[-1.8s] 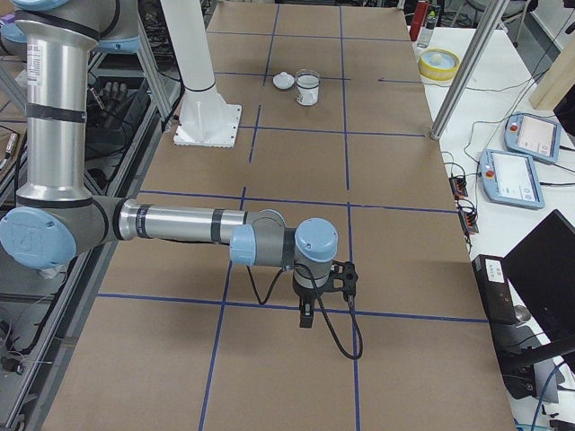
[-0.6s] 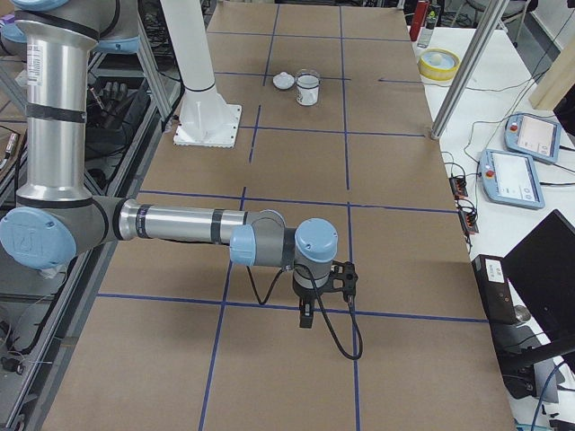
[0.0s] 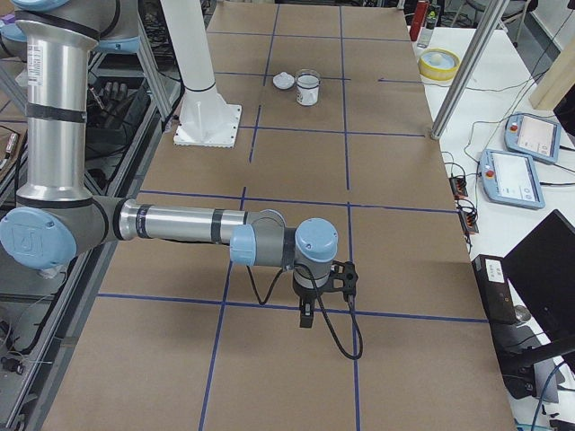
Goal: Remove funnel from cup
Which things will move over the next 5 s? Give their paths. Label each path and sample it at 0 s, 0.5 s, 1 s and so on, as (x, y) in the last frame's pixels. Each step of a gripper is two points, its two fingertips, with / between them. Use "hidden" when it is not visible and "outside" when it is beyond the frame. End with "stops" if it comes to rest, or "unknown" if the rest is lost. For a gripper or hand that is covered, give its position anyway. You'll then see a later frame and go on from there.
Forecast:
clear funnel: (307, 79) (307, 79) (307, 79) (307, 79) (307, 79) (308, 77) (309, 73) (317, 63) (333, 50) (357, 61) (380, 71)
robot's left gripper: outside (338, 18)/(339, 23) (327, 51)/(331, 59) (315, 73)/(318, 83) (308, 82)/(310, 93) (308, 89)/(309, 94) (308, 89)/(309, 89) (315, 65)/(315, 65) (345, 51)/(346, 51) (377, 57)/(378, 57) (388, 69)/(388, 69)

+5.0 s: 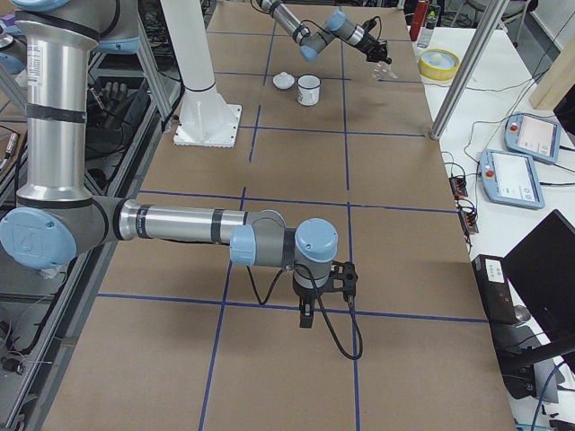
clear funnel: (382, 72) (378, 82) (377, 84) stops
robot's left gripper: (387, 70)/(388, 70) (383, 79)/(385, 78) (377, 81)/(386, 76) (363, 74)/(373, 71) (341, 54)/(346, 58) (312, 41)/(315, 48) (287, 56)/(288, 65) (281, 69)/(282, 78) (281, 72)/(282, 81) stops

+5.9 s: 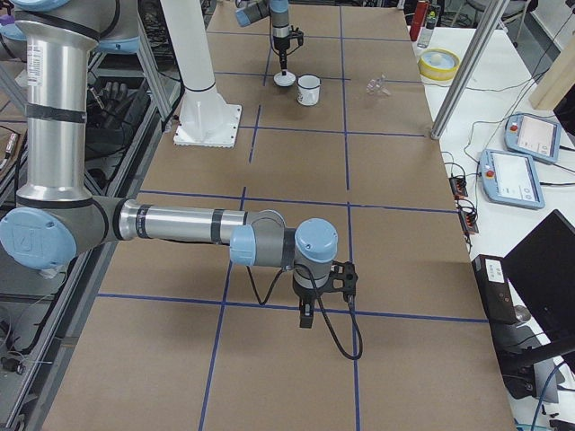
white lid with knob: (284, 78) (293, 78) (303, 77) (312, 76) stops
robot's left gripper: (283, 63)/(283, 66) (286, 47)/(287, 50) (301, 62)/(302, 66) (311, 72)/(312, 76) (310, 73)/(311, 77) stops

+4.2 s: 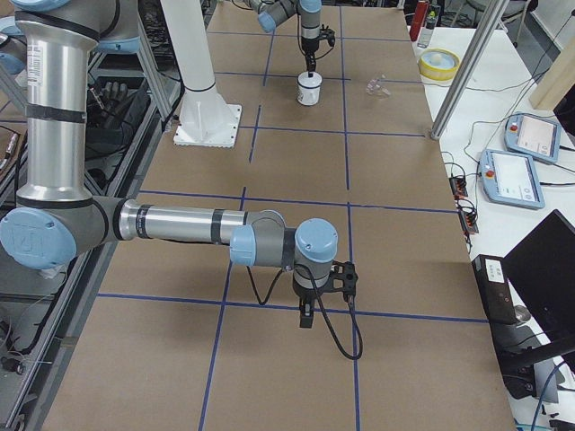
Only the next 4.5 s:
robot's left gripper: (308, 76)/(309, 80) (308, 76)/(309, 80) (308, 77)/(309, 81) (307, 71)/(310, 81) (316, 46)/(316, 55) (329, 12)/(327, 20) outside/(320, 2) outside outside outside

